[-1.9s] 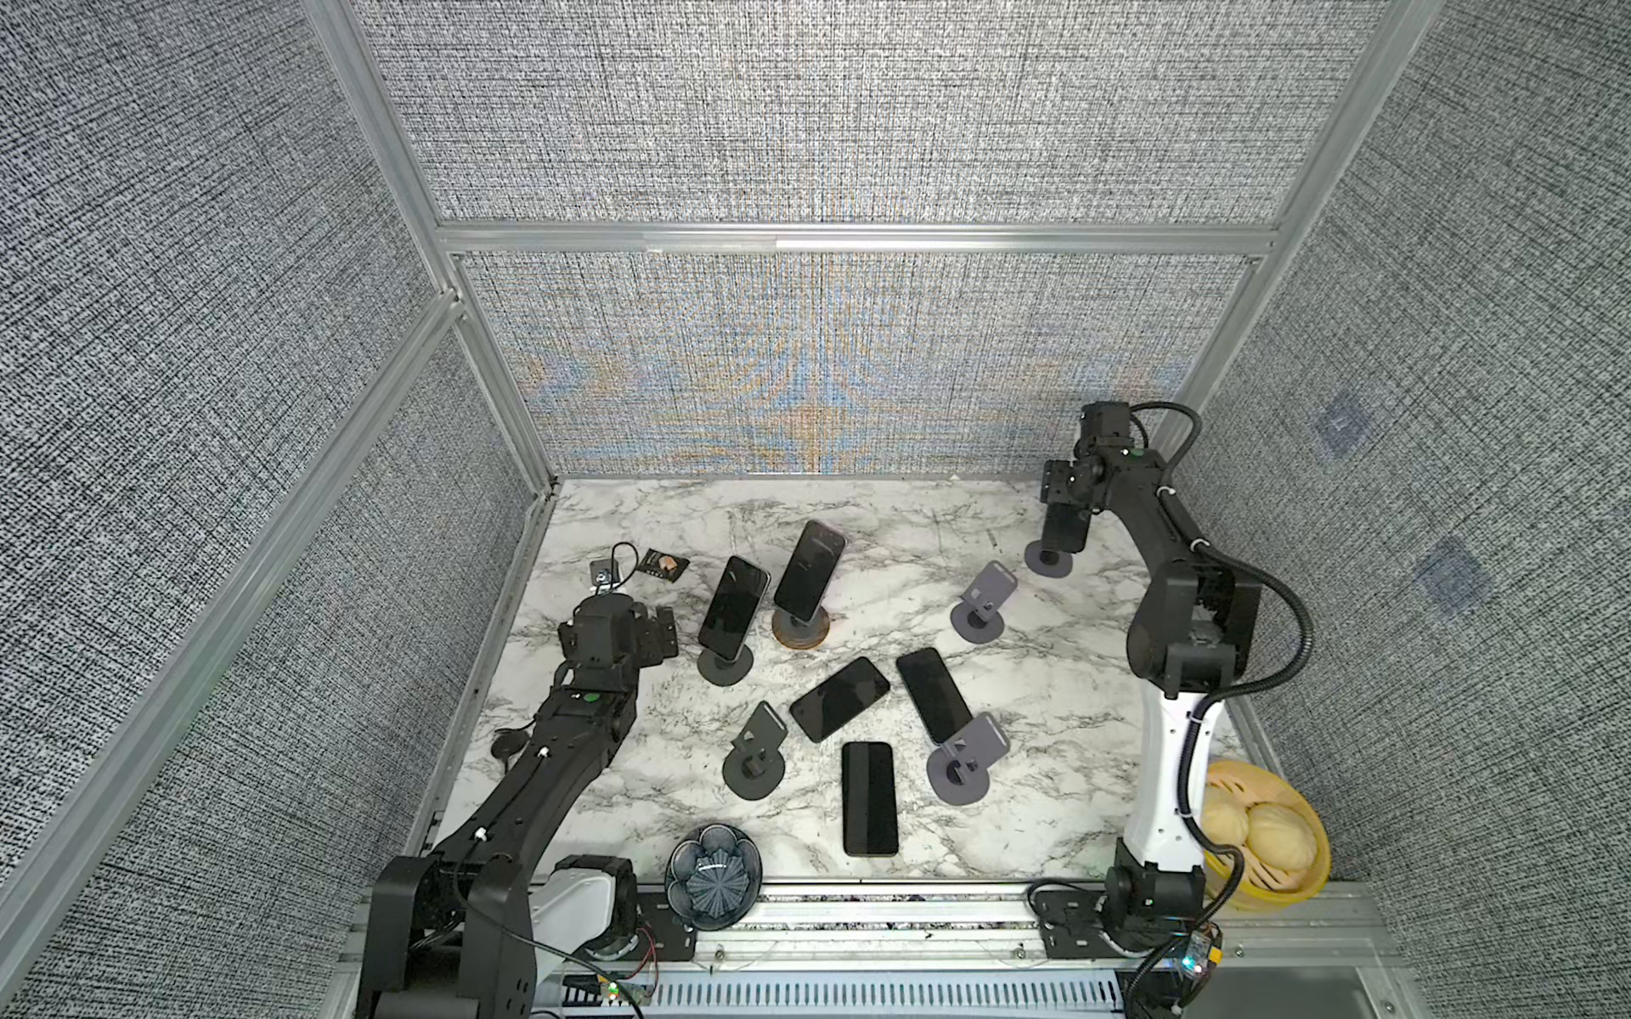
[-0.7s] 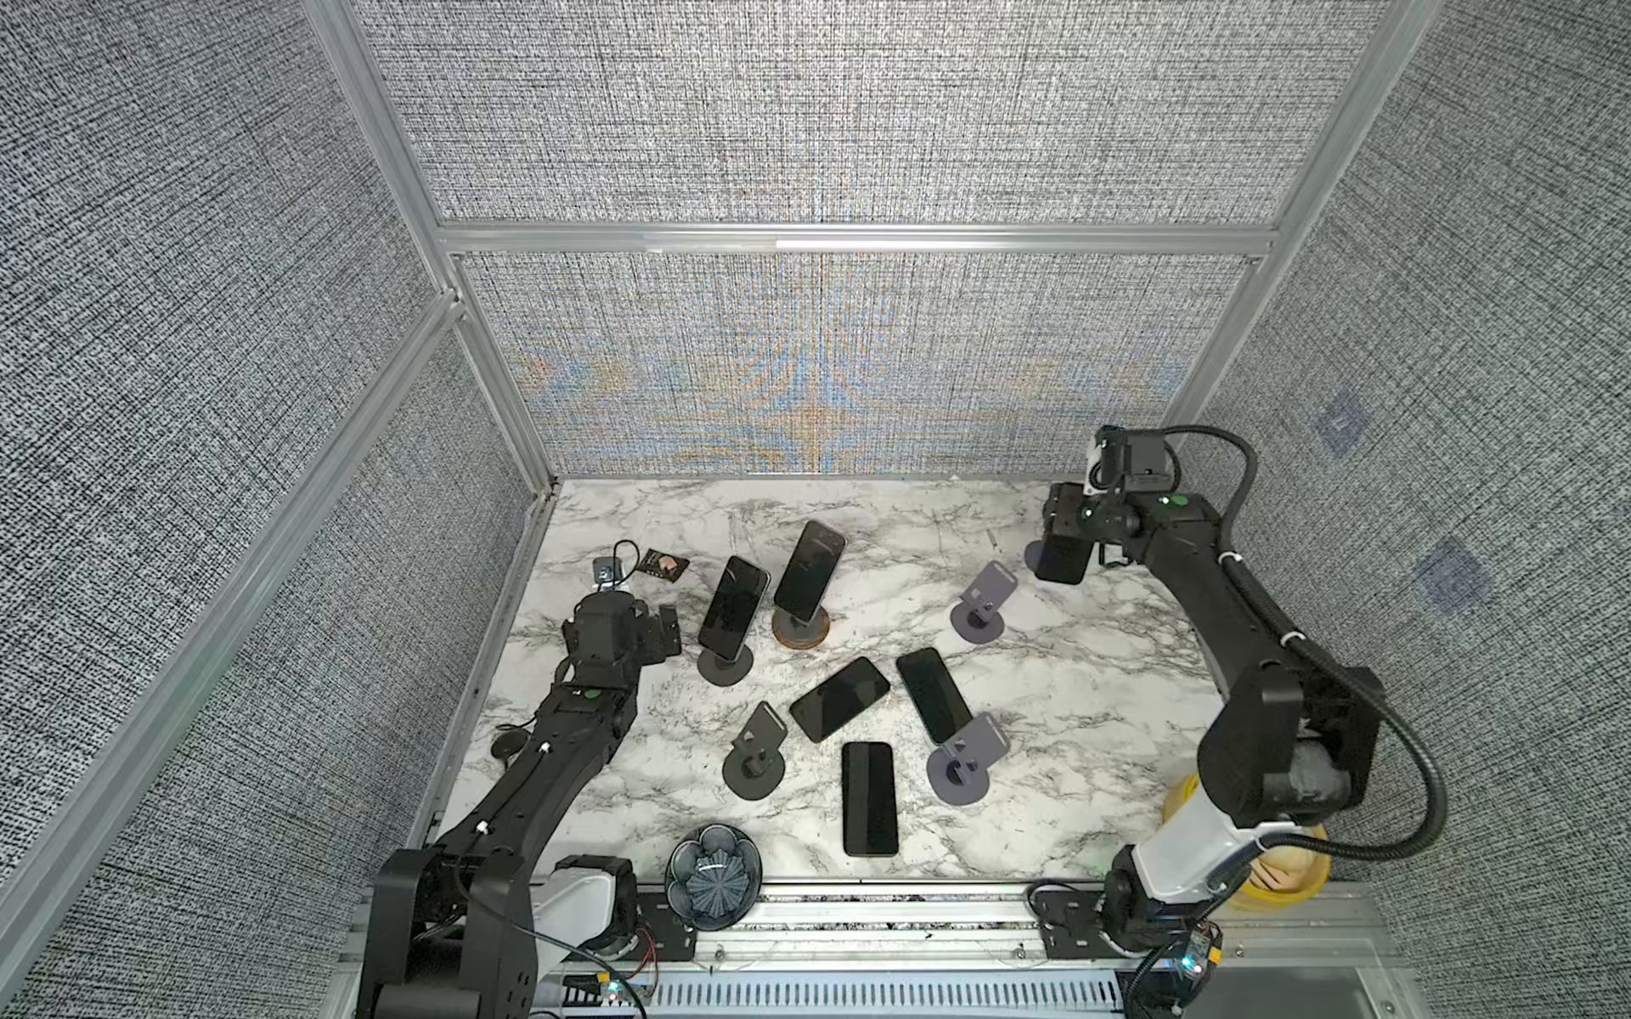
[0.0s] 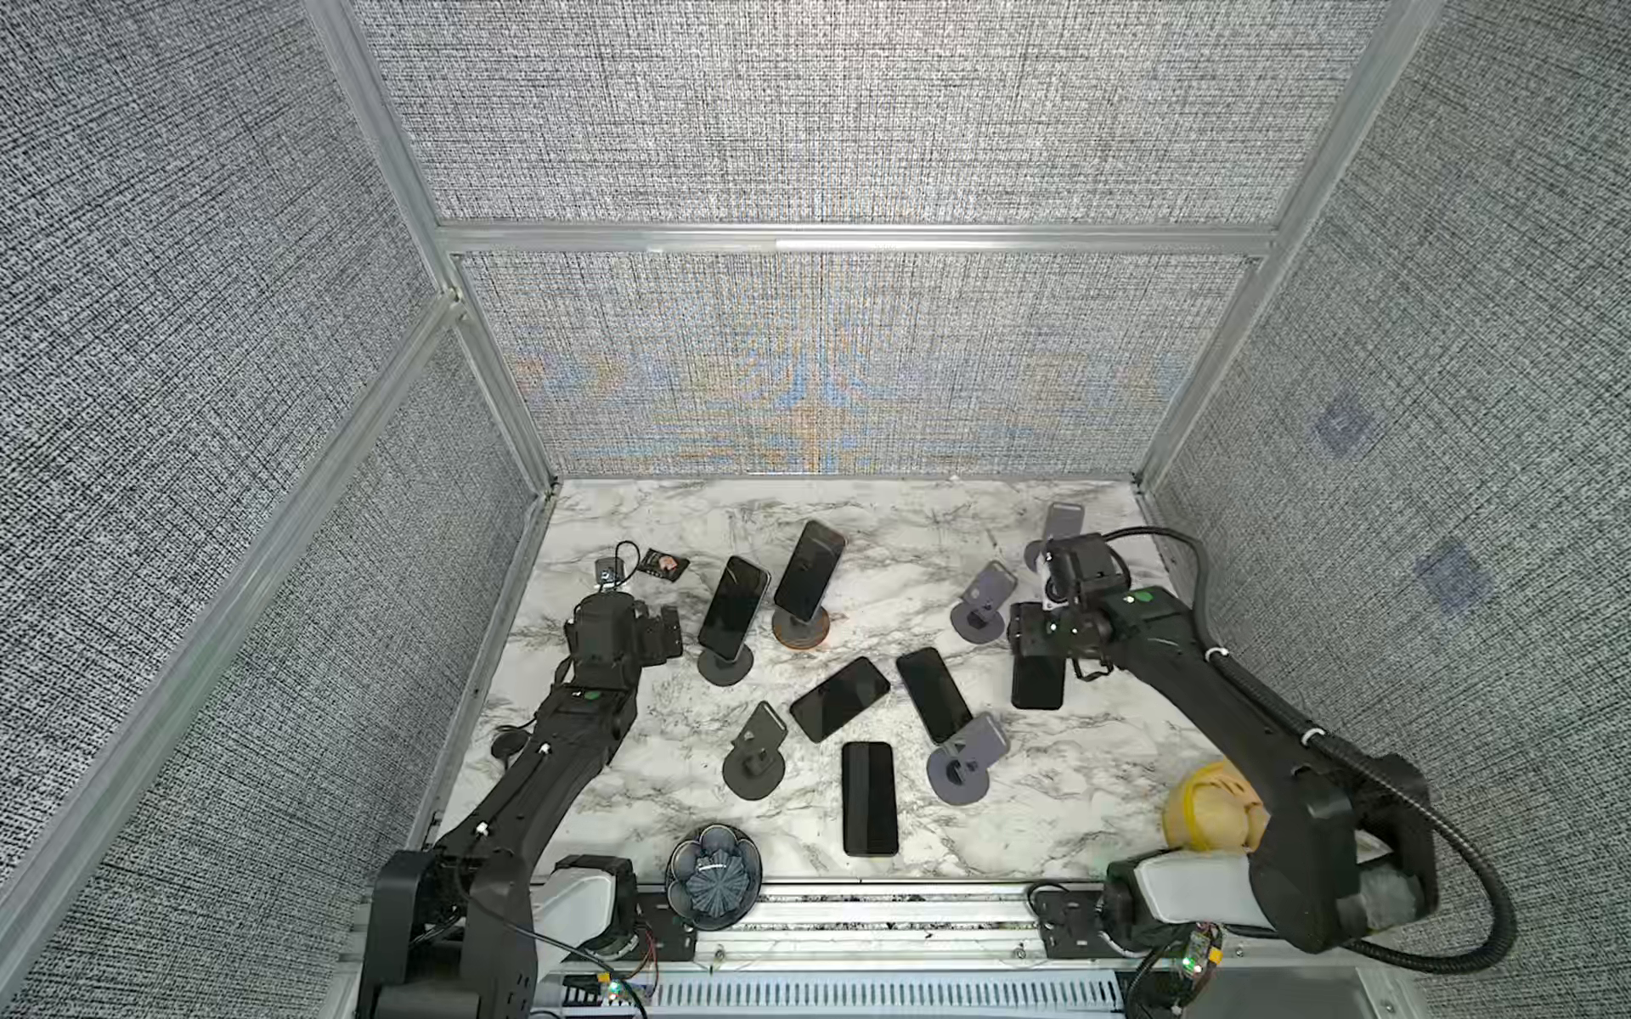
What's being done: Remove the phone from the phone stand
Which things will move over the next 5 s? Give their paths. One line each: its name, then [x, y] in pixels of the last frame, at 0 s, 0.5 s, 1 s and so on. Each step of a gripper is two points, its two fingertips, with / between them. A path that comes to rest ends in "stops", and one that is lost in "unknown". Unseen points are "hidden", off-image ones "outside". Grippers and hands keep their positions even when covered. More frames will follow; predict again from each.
black smartphone: [1037, 657] [1028, 703] [1023, 735] stops
robot's left gripper: [597, 619]/[665, 610] [602, 618]/[669, 612] [604, 618]/[672, 613] [604, 618]/[672, 613] [606, 618]/[673, 614] [607, 618]/[674, 614] [601, 615]/[669, 609] [651, 580]/[713, 576] [689, 566]/[743, 570] [708, 559]/[755, 583] [709, 556]/[755, 584]
robot's right gripper: [1012, 633]/[1061, 635] [993, 696]/[1041, 695] [995, 719]/[1043, 719] [995, 722]/[1043, 721] [996, 723]/[1045, 722] [995, 722]/[1046, 722] [999, 675]/[1056, 679] [979, 606]/[1044, 609] [964, 640]/[1022, 636] [963, 647]/[1018, 642] [953, 651]/[1006, 645]

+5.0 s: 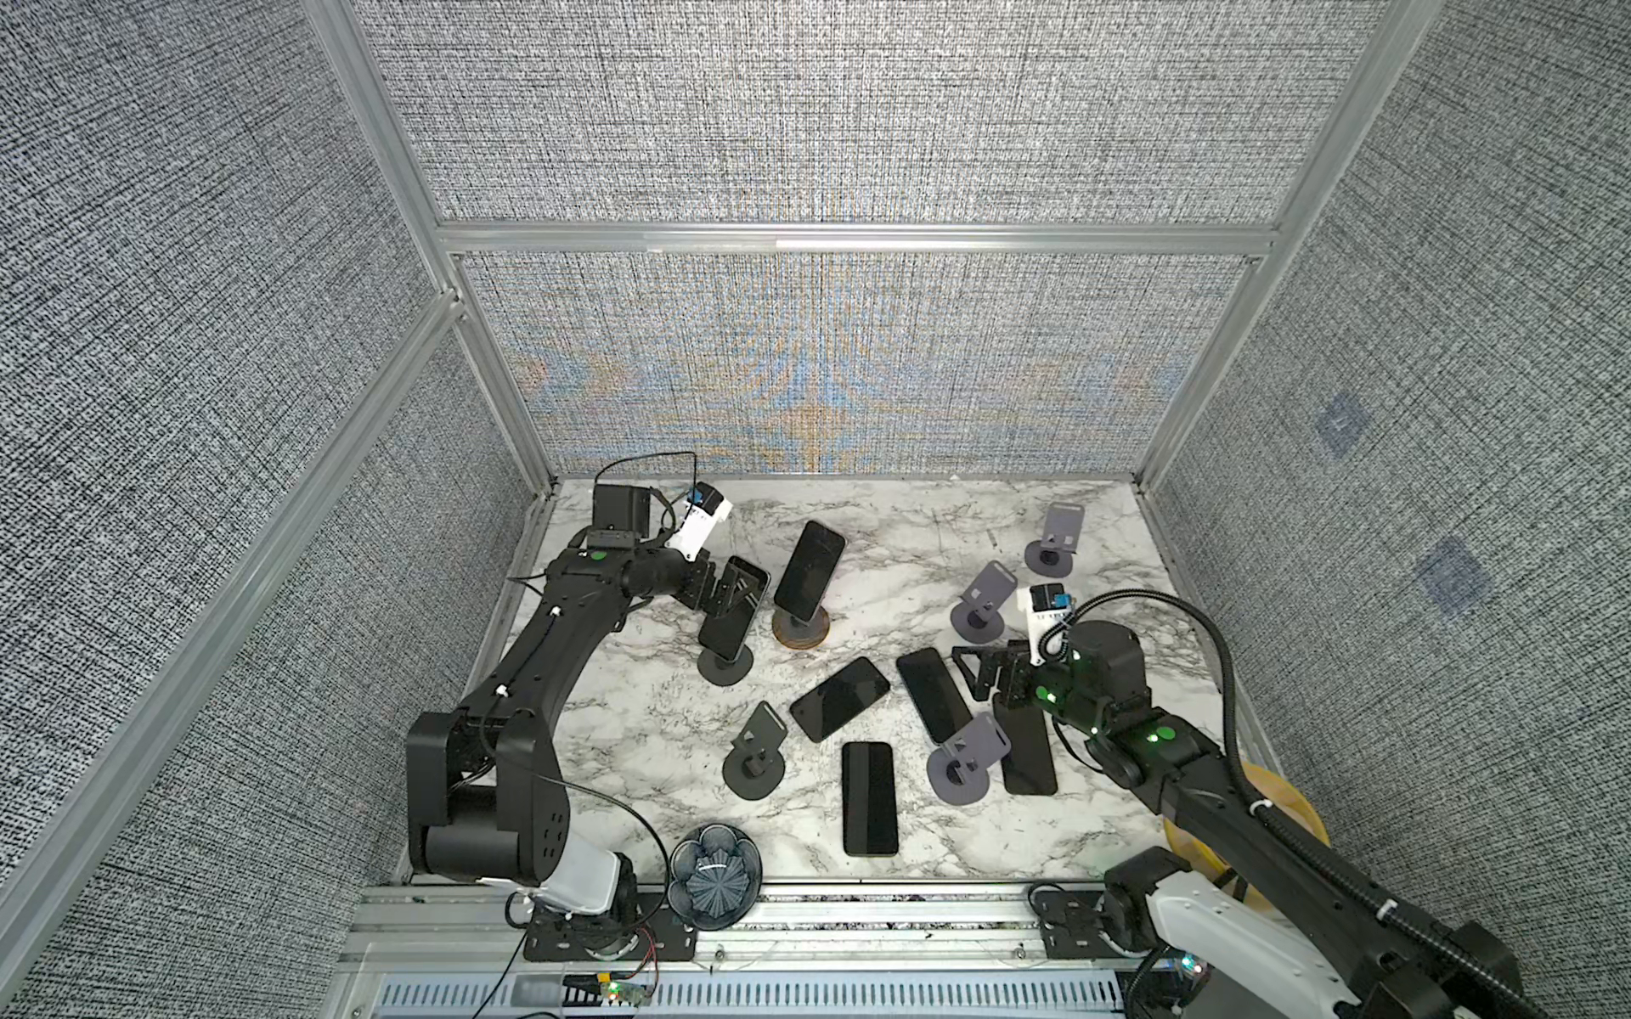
black smartphone: [731, 606] [731, 606] [731, 606] [731, 606] [731, 606] [728, 603] [703, 623] [682, 684] [678, 723] [678, 738] [678, 746]
robot's left gripper: [709, 556]/[755, 584] [718, 564]/[762, 592] [723, 572]/[767, 601] [724, 575]/[768, 607] [727, 576]/[766, 603] [727, 574]/[763, 597] [699, 576]/[742, 594] [657, 669]/[707, 661] [649, 703]/[698, 689] [649, 729]/[696, 713] [651, 739]/[697, 722]

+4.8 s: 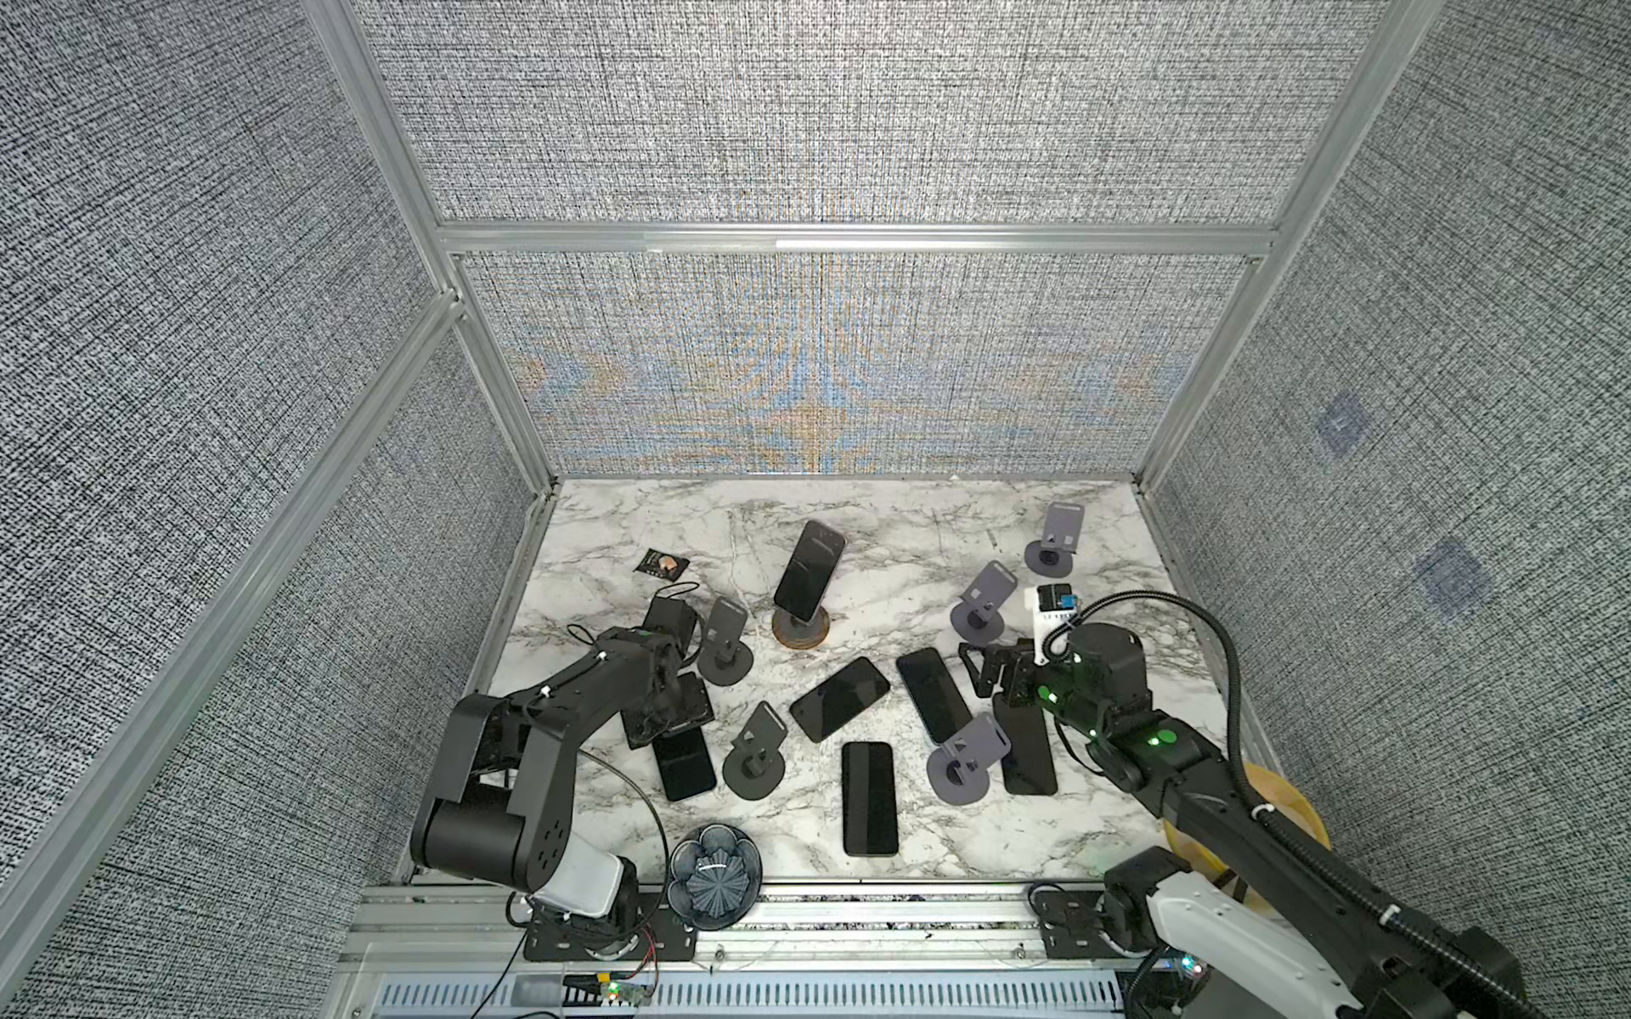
robot's left gripper: [652, 738]/[698, 721] [650, 740]/[697, 722] [644, 742]/[695, 722] [628, 706]/[683, 685] [653, 609]/[719, 602] [724, 527]/[782, 537] [760, 511]/[812, 532] [791, 519]/[839, 543] [798, 533]/[846, 560] [802, 542]/[840, 564] [797, 533]/[835, 553]

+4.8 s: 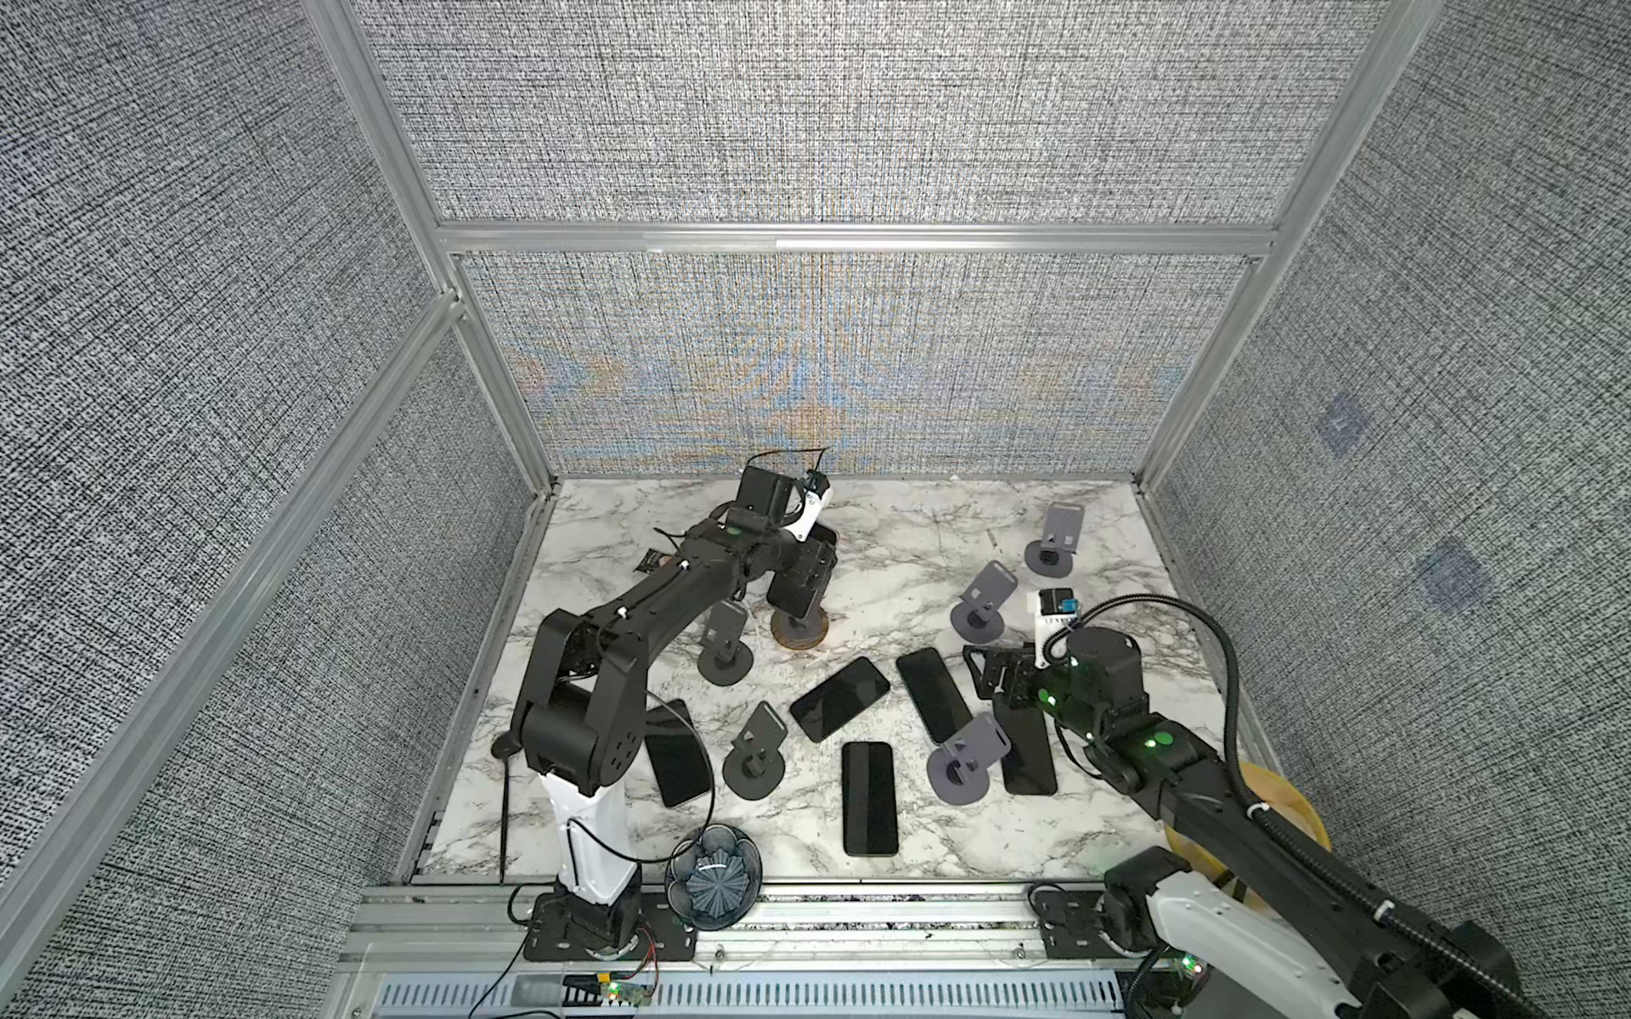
black smartphone: [803, 568] [805, 545] [874, 566] [894, 584] [894, 603] [888, 616] [880, 626] stops
robot's left gripper: [797, 541]/[834, 561] [798, 517]/[838, 536] [869, 533]/[906, 557] [897, 557]/[932, 580] [893, 574]/[927, 597] [890, 588]/[923, 612] [883, 601]/[914, 626] stops
robot's right gripper: [965, 649]/[1021, 647] [967, 648]/[1024, 646] [984, 644]/[1044, 646] [995, 643]/[1057, 648] [1000, 643]/[1063, 649] stops

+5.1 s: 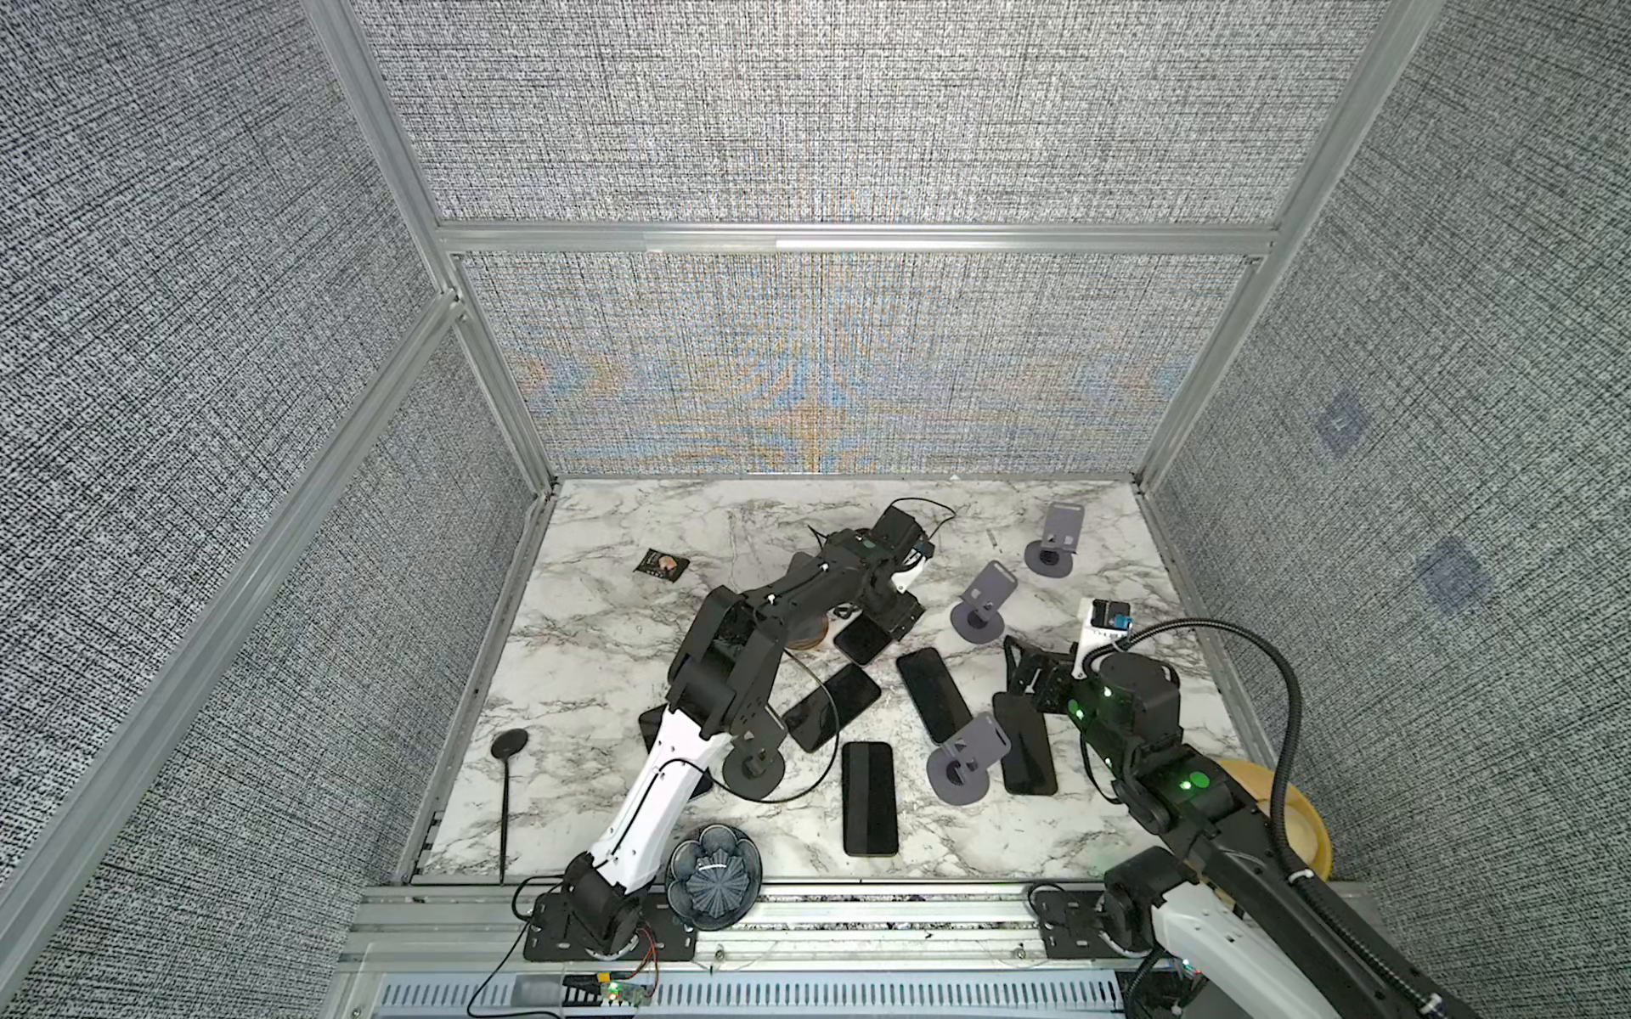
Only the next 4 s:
robot's left gripper: [876, 602]/[909, 628] [877, 592]/[912, 619] [878, 527]/[921, 559] [734, 561]/[799, 590] [624, 608]/[694, 611] [617, 628]/[681, 635] [589, 621]/[654, 615] stops
robot's right gripper: [1007, 639]/[1070, 646] [1006, 640]/[1070, 648] [1005, 639]/[1070, 646] [1038, 640]/[1107, 654] [1062, 623]/[1130, 642] [1037, 622]/[1102, 630] [1023, 617]/[1085, 617] [1010, 621]/[1070, 614] [1012, 620]/[1072, 614]

